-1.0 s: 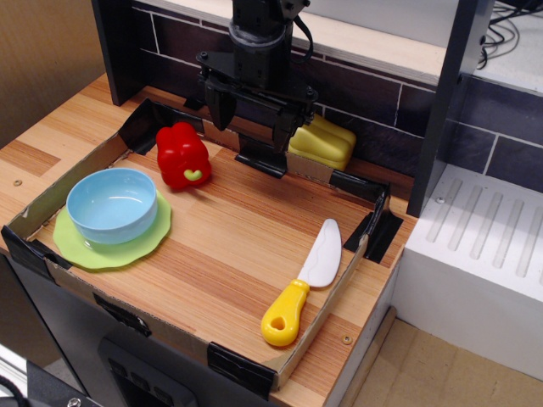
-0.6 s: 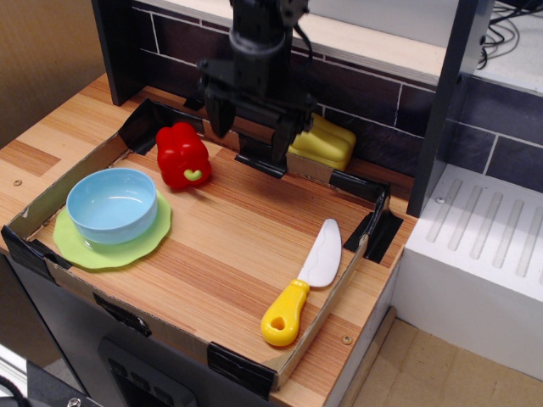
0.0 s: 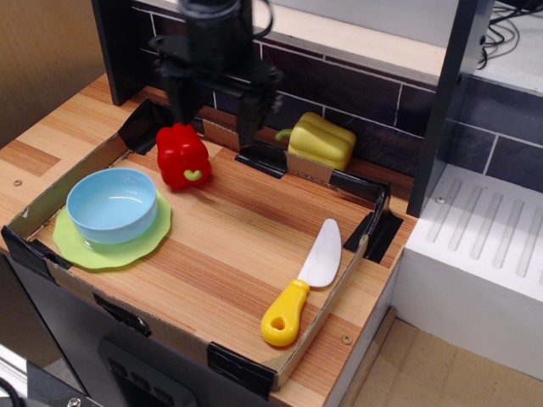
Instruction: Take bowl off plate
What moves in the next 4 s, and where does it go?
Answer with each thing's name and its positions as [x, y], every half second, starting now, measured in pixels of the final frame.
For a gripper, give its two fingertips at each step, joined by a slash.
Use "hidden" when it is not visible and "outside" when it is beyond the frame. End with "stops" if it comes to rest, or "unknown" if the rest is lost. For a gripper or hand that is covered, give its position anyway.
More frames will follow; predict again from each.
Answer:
light blue bowl: [112, 205] [112, 205] [112, 205] [116, 206] [108, 203] [174, 219] [229, 233] [241, 232] [243, 231]
black robot gripper: [182, 125]/[245, 147] [124, 160]/[189, 176] [118, 210]/[180, 227] [143, 219]/[175, 231] [141, 217]/[153, 221] [210, 233]/[223, 238] [263, 248]/[277, 253] [269, 240]/[299, 244] [260, 204]/[332, 213]

